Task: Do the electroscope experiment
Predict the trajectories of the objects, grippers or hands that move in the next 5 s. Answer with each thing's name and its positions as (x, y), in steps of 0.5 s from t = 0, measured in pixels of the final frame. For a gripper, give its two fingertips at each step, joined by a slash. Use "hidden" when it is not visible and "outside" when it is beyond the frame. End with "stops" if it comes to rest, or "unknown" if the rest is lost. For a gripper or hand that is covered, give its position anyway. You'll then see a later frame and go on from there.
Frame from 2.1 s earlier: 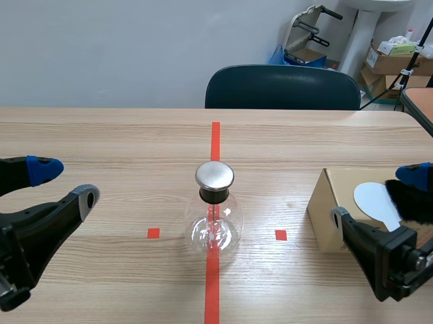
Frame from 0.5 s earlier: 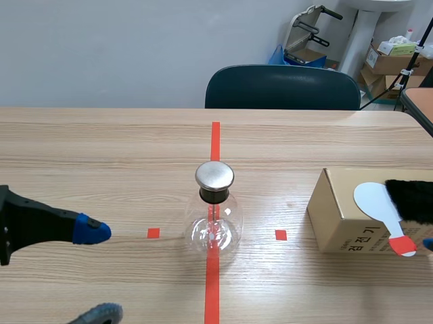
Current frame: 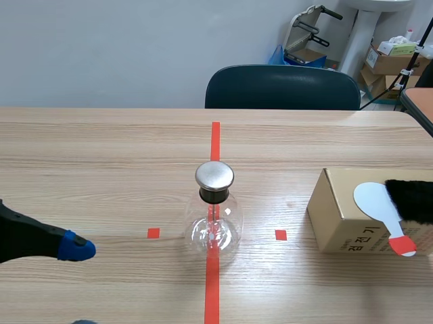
robot's left gripper: (92, 256)/(94, 318) (94, 248)/(98, 308) (95, 241)/(100, 300) (95, 238)/(100, 296) stops
robot's right gripper: outside (411, 302)/outside (378, 285)/(398, 233) (386, 279)/(403, 227) (394, 261)/(402, 237) (399, 243)/(400, 242) stops

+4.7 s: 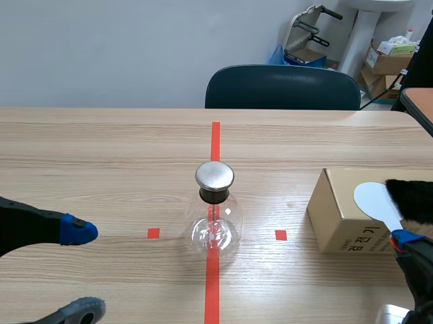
white paddle with red-taped handle: (383, 214) (383, 214) (383, 214) (383, 214) (368, 186) (353, 158) (338, 137) (322, 141) (305, 146) (292, 150) (292, 150)
robot's left gripper: (94, 236)/(100, 293) (94, 236)/(100, 293) (94, 236)/(100, 293) (92, 228)/(101, 282) (83, 203)/(91, 217) (114, 227)/(114, 227) (136, 219)/(136, 219) (160, 245)/(160, 245) (167, 246)/(167, 246) stops
robot's right gripper: (399, 243)/(399, 242) (399, 243)/(399, 242) (399, 243)/(399, 242) (399, 243)/(399, 242) (398, 225)/(399, 224) (383, 185)/(384, 184) (334, 164)/(335, 163) (297, 174)/(298, 173) stops

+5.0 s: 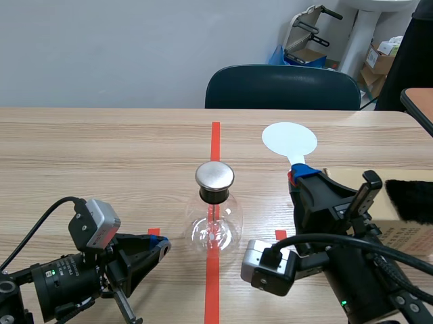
white paddle with red-taped handle: (292, 150) (292, 150) (292, 150) (292, 150) (292, 150) (292, 150) (284, 154) (255, 167) (226, 178) (234, 174) (277, 160)
robot's left gripper: (168, 243)/(168, 243) (168, 244)/(168, 244) (168, 244)/(168, 244) (168, 244)/(168, 244) (168, 244)/(168, 244) (168, 244)/(168, 244) (168, 244)/(168, 244) (168, 244)/(168, 244) (168, 244)/(168, 244) (168, 245)/(168, 245) (167, 252)/(167, 252)
robot's right gripper: (296, 176)/(297, 176) (296, 176)/(297, 176) (296, 176)/(297, 176) (296, 176)/(297, 176) (296, 176)/(297, 176) (296, 176)/(297, 176) (297, 176)/(298, 176) (263, 193)/(264, 192) (239, 208)/(239, 207) (238, 208)/(238, 207) (283, 184)/(283, 183)

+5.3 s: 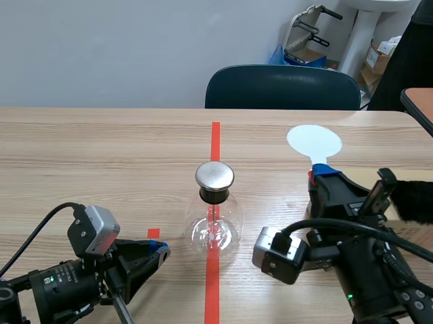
white paddle with red-taped handle: (316, 151) (296, 153) (236, 172) (219, 182) (229, 176) (293, 154) (300, 153) (307, 152) stops
robot's left gripper: (167, 249)/(167, 249) (166, 231)/(166, 231) stops
robot's right gripper: (316, 176)/(316, 175) (299, 179)/(299, 179) (249, 201)/(249, 200) (234, 212)/(234, 211) (244, 205)/(244, 204) (297, 180)/(297, 179) (312, 177)/(312, 176) stops

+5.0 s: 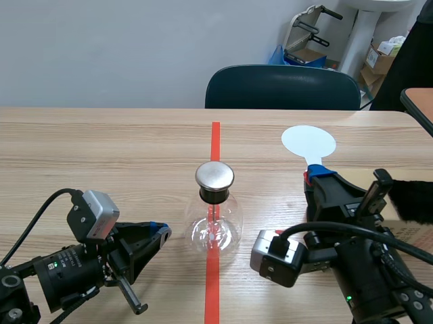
white paddle with red-taped handle: (310, 152) (310, 152) (322, 151) (384, 146) (409, 161) (425, 181) (429, 205) (432, 215) hidden (416, 227) (420, 226)
robot's left gripper: (168, 229)/(168, 229) (168, 229)/(168, 229) (168, 229)/(168, 229) (171, 236)/(171, 236) (160, 258)/(161, 261) (144, 255)/(144, 317) (149, 292)/outside (148, 270)/outside (145, 267)/outside stops
robot's right gripper: (312, 177)/(312, 176) (312, 177)/(312, 176) (312, 177)/(312, 176) (377, 183)/(377, 182) outside outside outside outside outside outside outside

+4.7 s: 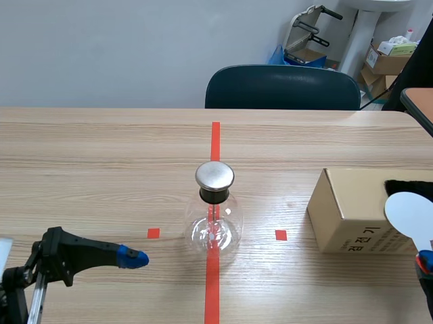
white paddle with red-taped handle: (416, 227) (422, 226) (417, 227) (415, 227) hidden hidden hidden hidden hidden hidden (432, 214)
robot's right gripper: (429, 264)/(430, 263) outside (431, 265)/(432, 264) outside outside outside outside outside outside outside outside

